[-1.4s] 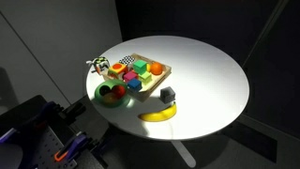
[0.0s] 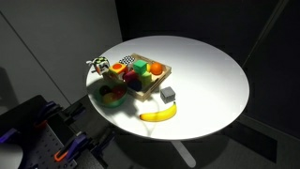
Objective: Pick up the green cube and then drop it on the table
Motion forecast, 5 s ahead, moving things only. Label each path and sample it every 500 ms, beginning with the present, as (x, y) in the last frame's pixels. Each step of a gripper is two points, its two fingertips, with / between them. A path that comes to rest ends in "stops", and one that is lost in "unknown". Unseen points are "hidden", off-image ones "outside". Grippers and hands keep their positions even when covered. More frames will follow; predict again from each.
gripper: outside (127, 6)/(111, 3) (133, 21)/(117, 19) (137, 29)/(119, 27) (137, 30)/(119, 28) (137, 31)/(119, 29) (137, 36)/(120, 34) (138, 43)/(124, 39) (143, 48)/(129, 44) (146, 51)/(134, 47) (147, 51)/(134, 46)

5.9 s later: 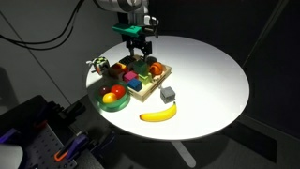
green cube: (140, 67) (140, 67) (140, 67) (141, 67) (139, 64) (136, 59) (129, 58) (121, 59) (116, 57) (113, 57) (112, 58)
gripper: (145, 62)/(133, 57) (145, 63)/(133, 59) (146, 65)/(135, 61) (145, 69)/(137, 66) (142, 67)/(136, 65) (140, 61)/(134, 59) (133, 60)/(126, 58) (126, 60)/(119, 59) (119, 58)/(112, 57) stops

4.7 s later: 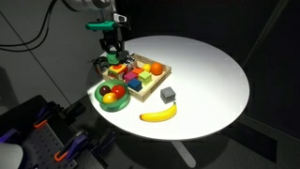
green cube: (113, 58) (111, 58) (107, 56) (106, 53) (108, 53) (111, 55) (112, 59) (113, 62) stops
gripper: (118, 58)/(111, 58) (116, 59)/(109, 59) (112, 57)/(106, 57) (111, 54)/(105, 53) (113, 53)/(107, 53) (115, 55)/(109, 54) (117, 57)/(110, 57) (119, 57)/(108, 55) (119, 55)/(108, 54) (118, 51)/(106, 50) (115, 51)/(104, 49)

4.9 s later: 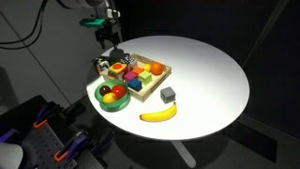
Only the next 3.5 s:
gripper: (116, 51)/(105, 49) (114, 53)/(102, 50) (110, 54)/(99, 50) (109, 55)/(99, 49) (106, 50)/(95, 44) (103, 46)/(93, 41) (95, 44)/(85, 40) (93, 43)/(83, 39)

